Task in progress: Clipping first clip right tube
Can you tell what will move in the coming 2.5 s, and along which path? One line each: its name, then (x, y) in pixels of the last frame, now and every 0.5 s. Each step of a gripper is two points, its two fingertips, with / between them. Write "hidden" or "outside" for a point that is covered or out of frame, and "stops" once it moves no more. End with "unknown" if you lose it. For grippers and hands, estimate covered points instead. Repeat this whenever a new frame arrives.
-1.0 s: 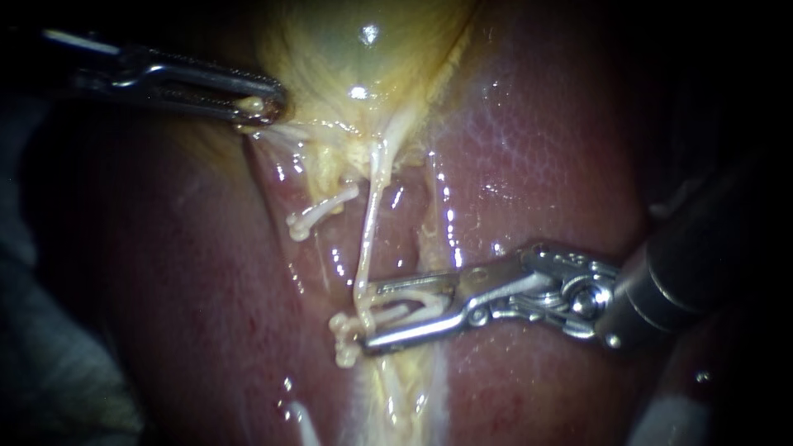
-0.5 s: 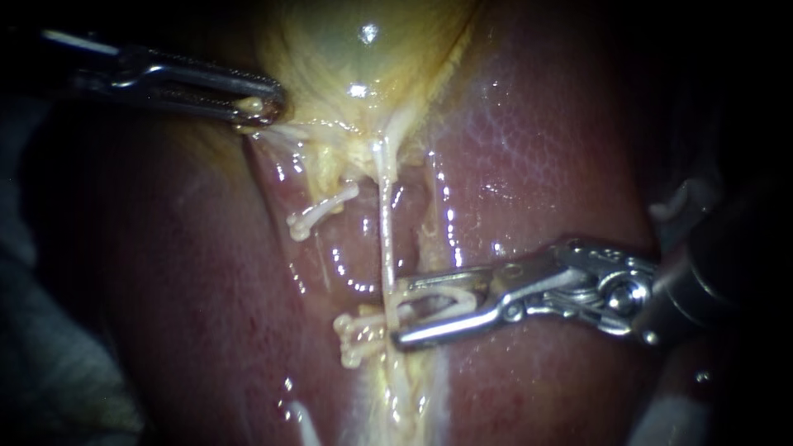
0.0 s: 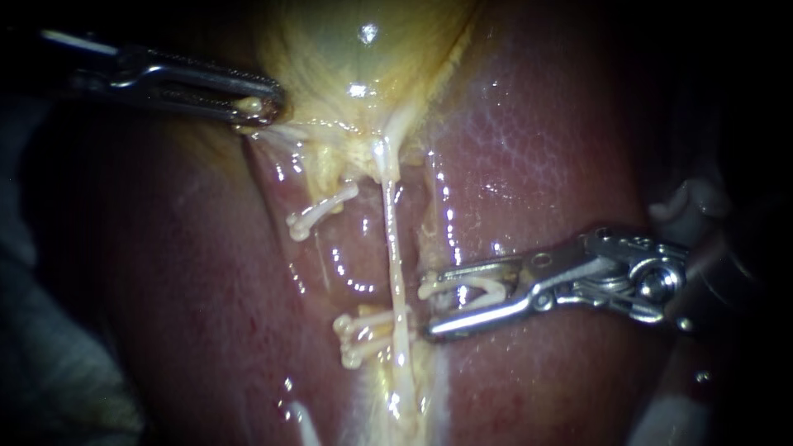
white surgical clip: (463, 299) (446, 291) (421, 298) (397, 307) (394, 323) (390, 339)
right gripper: (424, 279)/(425, 331) (407, 272)/(407, 320) (385, 276)/(380, 328) (363, 286)/(355, 337) (356, 310)/(350, 352) (349, 334)/(346, 366)

